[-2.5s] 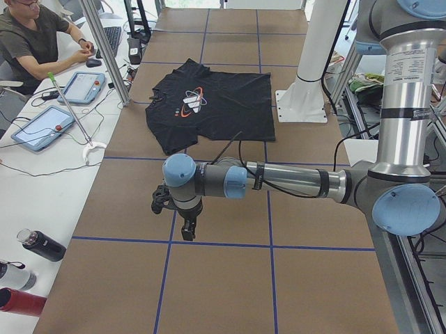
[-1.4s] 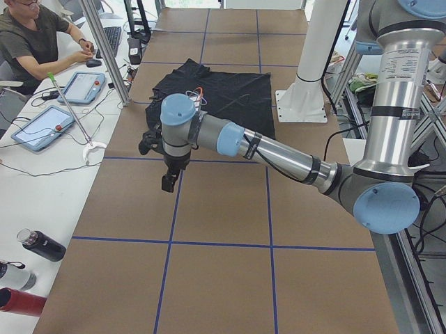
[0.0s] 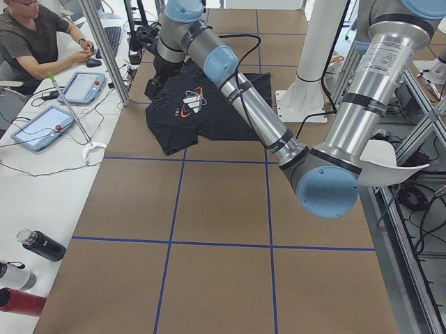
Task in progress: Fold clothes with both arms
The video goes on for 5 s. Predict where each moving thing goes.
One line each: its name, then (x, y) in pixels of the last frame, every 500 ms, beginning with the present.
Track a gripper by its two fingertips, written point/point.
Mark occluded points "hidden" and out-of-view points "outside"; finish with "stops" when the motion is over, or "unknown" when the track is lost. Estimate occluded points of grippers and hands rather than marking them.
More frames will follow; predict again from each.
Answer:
robot's left gripper: (152, 99)/(167, 83) (158, 108)/(172, 94) (155, 120)/(169, 107) (158, 127)/(168, 112) (165, 127)/(171, 112) (162, 132)/(168, 117) stops
robot's right gripper: (205, 13)/(203, 10) (199, 14)/(198, 11) (191, 19)/(190, 17) (186, 30)/(185, 26) (187, 43)/(187, 40) (188, 56)/(188, 51) (190, 60)/(190, 56) (191, 62)/(191, 58) (191, 61)/(191, 61) (187, 62)/(187, 62) (182, 70)/(182, 70)

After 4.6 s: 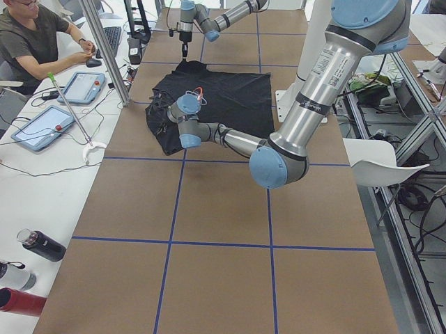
robot's left gripper: (159, 132)/(165, 116) (159, 133)/(165, 117) (159, 133)/(165, 117) (159, 139)/(165, 124) (160, 151)/(165, 137) (162, 154)/(166, 143) (164, 153)/(166, 147) (165, 151)/(166, 149) (167, 142)/(167, 142) (171, 120)/(171, 120) (170, 103)/(170, 102)
robot's right gripper: (186, 62)/(186, 62) (181, 73)/(181, 73) (177, 84)/(177, 83) (176, 84)/(176, 82) (174, 82)/(177, 76) (173, 76)/(176, 72) (174, 71)/(177, 67) (173, 69)/(176, 65) (173, 68)/(176, 64) (174, 68)/(178, 64) (176, 66)/(180, 63)

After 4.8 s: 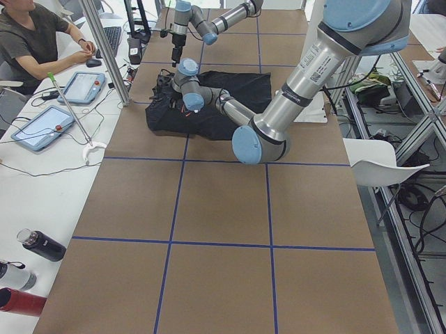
robot's left gripper: (171, 107)/(171, 107) (171, 102)/(171, 102) (173, 101)/(173, 101) (172, 98)/(172, 98) (168, 98)/(168, 98) (166, 99)/(167, 93) (174, 99)/(176, 84) (192, 110)/(194, 93) (210, 116)/(212, 99) (213, 114)/(215, 96) (213, 111)/(215, 92)
robot's right gripper: (175, 67)/(179, 64) (177, 65)/(180, 62) (177, 65)/(181, 61) (177, 65)/(181, 61) (177, 65)/(181, 61) (178, 65)/(181, 61) (186, 62)/(190, 59) (208, 58)/(212, 54) (236, 62)/(238, 58) (257, 71)/(258, 66) (265, 72)/(266, 66)

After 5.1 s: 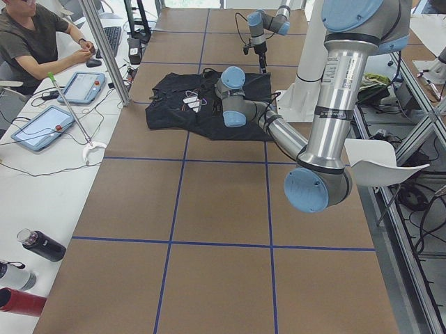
robot's left gripper: (214, 110)/(216, 92) (214, 110)/(216, 91) (214, 110)/(216, 92) (214, 110)/(216, 92) (214, 110)/(216, 92) (214, 110)/(216, 92) (213, 110)/(215, 92) (213, 110)/(215, 92) (217, 118)/(218, 99) (239, 130)/(237, 112) (261, 131)/(257, 115)

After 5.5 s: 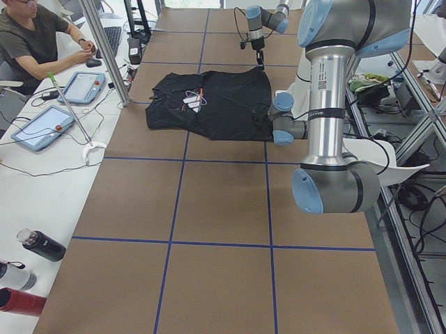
robot's left gripper: (270, 134)/(265, 119) (271, 138)/(265, 123) (271, 140)/(266, 125) (272, 140)/(266, 126) (273, 141)/(268, 126) (274, 140)/(269, 127) (274, 139)/(270, 129) stops

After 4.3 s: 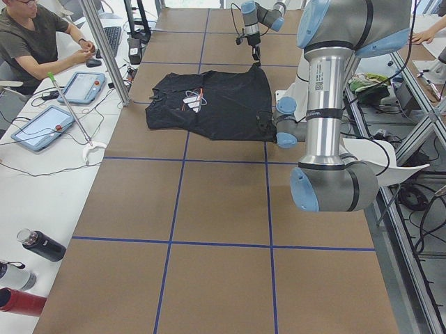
black printed T-shirt: (212, 104) (212, 103) (213, 102) (222, 101) (236, 100) (247, 100) (249, 102) (242, 104) (236, 104) (233, 104) (230, 104)
robot's left gripper: (274, 140)/(271, 131) (273, 132)/(272, 130) (274, 125)/(273, 125) (278, 112)/(278, 111) (299, 99)/(299, 98) (321, 85)/(320, 84) (309, 88)/(309, 87) (276, 92)/(276, 92) (247, 102)/(246, 101) (222, 106)/(222, 106) (208, 115)/(207, 115)
robot's right gripper: (260, 65)/(260, 65) (259, 65)/(259, 65) (259, 65)/(259, 64) (263, 57)/(263, 57) (278, 41)/(278, 40) (289, 34)/(289, 34) (279, 40)/(279, 40) (259, 41)/(259, 41) (237, 47)/(237, 47) (220, 56)/(221, 56) (211, 59)/(211, 59)

